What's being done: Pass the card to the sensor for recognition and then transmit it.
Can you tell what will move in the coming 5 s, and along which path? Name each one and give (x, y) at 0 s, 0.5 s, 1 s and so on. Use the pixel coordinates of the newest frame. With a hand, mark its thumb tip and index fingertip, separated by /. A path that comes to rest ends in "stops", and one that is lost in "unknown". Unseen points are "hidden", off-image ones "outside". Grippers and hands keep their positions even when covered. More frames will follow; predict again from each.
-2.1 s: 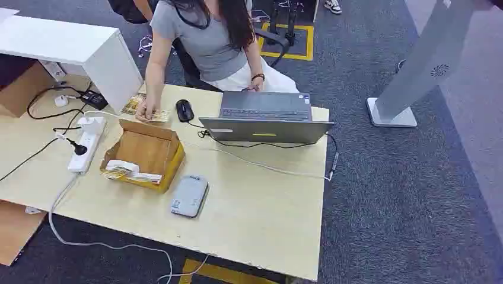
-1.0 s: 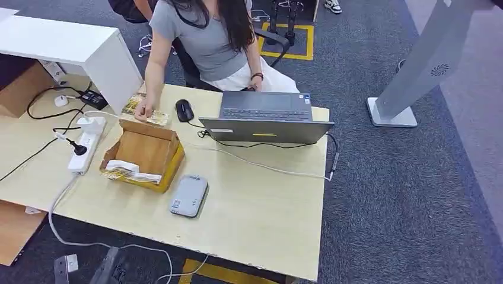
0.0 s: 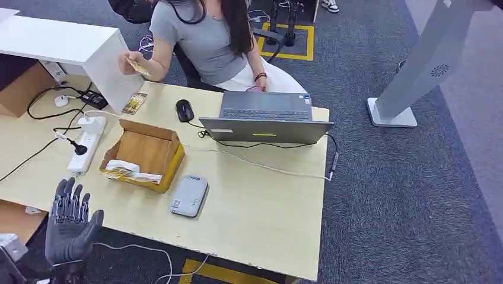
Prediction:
yellow printed card: (138, 67) (130, 111) (128, 132) (134, 118) (127, 103) (120, 88) (119, 88) (108, 77) (105, 77) (148, 111) (172, 127)
robot hand: (100, 212)/(87, 194) (119, 179)/(86, 142) (129, 151)/(94, 98) (126, 130)/(114, 67) (123, 114)/(112, 51) (119, 97)/(110, 35) (118, 96)/(107, 38) (106, 78)/(102, 68) (105, 79)/(102, 68) (149, 112)/(148, 103) (173, 129)/(172, 119)
human hand on the left: (134, 60)/(128, 64) (134, 102)/(128, 105) (136, 122)/(130, 125) (141, 111)/(134, 112) (131, 95)/(124, 96) (121, 80)/(115, 81) (119, 81)/(112, 82) (113, 76)/(112, 82) (141, 108)/(134, 110) (146, 113)/(138, 116) (144, 116)/(136, 118)

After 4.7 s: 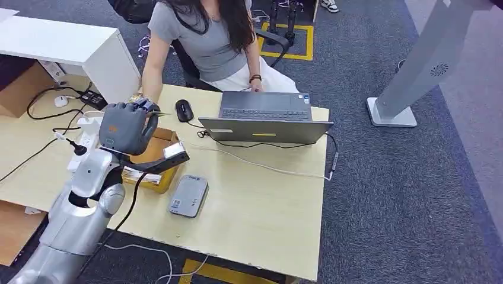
yellow printed card: (154, 114) (184, 137) (200, 165) (198, 171) (196, 177) (195, 184) (195, 184) (195, 184) (187, 136) (157, 61) (138, 47)
robot hand: (155, 115)/(154, 106) (185, 138)/(185, 128) (202, 167)/(204, 156) (200, 174)/(203, 163) (199, 180)/(201, 169) (197, 187)/(200, 176) (199, 186)/(202, 175) (201, 186)/(205, 175) (193, 138)/(196, 127) (160, 64)/(161, 52) (139, 50)/(138, 38)
human hand on the left: (146, 114)/(138, 116) (142, 118)/(134, 118) (142, 118)/(134, 119) (142, 118)/(134, 120) (142, 118)/(134, 120) (142, 118)/(134, 120) (142, 118)/(134, 120) (142, 118)/(134, 120) outside (177, 108)/(172, 114) (154, 73)/(152, 80)

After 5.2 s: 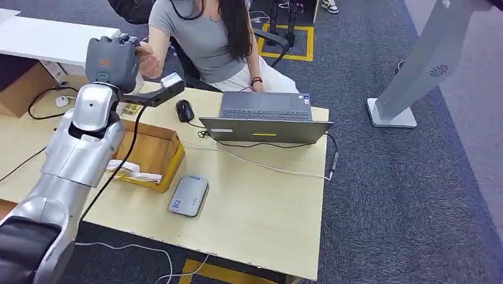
yellow printed card: (135, 50) (135, 53) (136, 54) (140, 56) hidden (161, 126) stops
robot hand: (138, 53)/(134, 41) (138, 55)/(134, 43) (139, 59)/(135, 45) (148, 77)/(143, 49) (163, 108)/(157, 59) (165, 153)/(164, 105) (159, 173)/(163, 126) (155, 180)/(161, 134) (153, 180)/(159, 135) (151, 184)/(158, 139) (150, 188)/(158, 144)
human hand on the left: (139, 50)/(139, 57) (142, 52)/(140, 60) (142, 53)/(139, 60) (144, 63)/(138, 69) (156, 105)/(149, 110) (185, 110)/(177, 114) (192, 108)/(184, 113) stops

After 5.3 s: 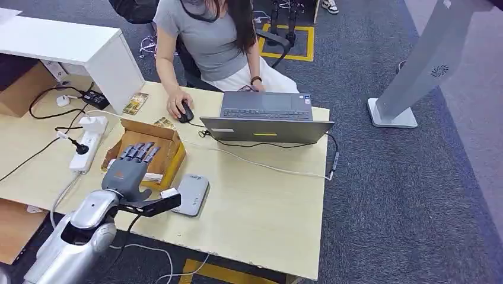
yellow printed card: hidden hidden hidden hidden hidden (140, 173) (144, 171) (151, 154) (159, 108) (155, 71) (152, 41)
robot hand: (149, 191)/(158, 147) (149, 187)/(155, 144) (145, 185)/(150, 141) (141, 187)/(148, 145) (140, 182)/(145, 156) (140, 178)/(144, 162) (141, 174)/(144, 162) (145, 155)/(146, 144) (153, 111)/(153, 100) (150, 77)/(148, 61) (147, 54)/(144, 28)
human hand on the left: (192, 107)/(184, 113) (192, 107)/(184, 113) (192, 107)/(184, 113) (192, 107)/(184, 113) (191, 107)/(183, 113) (191, 107)/(182, 113) (190, 107)/(182, 113) (190, 107)/(182, 113) (189, 103)/(181, 110) (173, 71)/(165, 77) (165, 53)/(157, 58)

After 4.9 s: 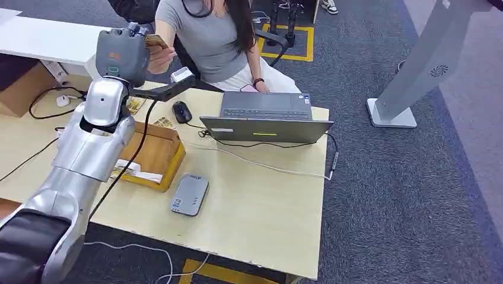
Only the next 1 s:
yellow printed card: (152, 41) hidden (196, 105)
robot hand: (147, 49)/(143, 31) (149, 73)/(147, 17) (156, 111)/(141, 57)
human hand on the left: (161, 45)/(153, 50) (179, 85)/(174, 89) (197, 99)/(193, 104)

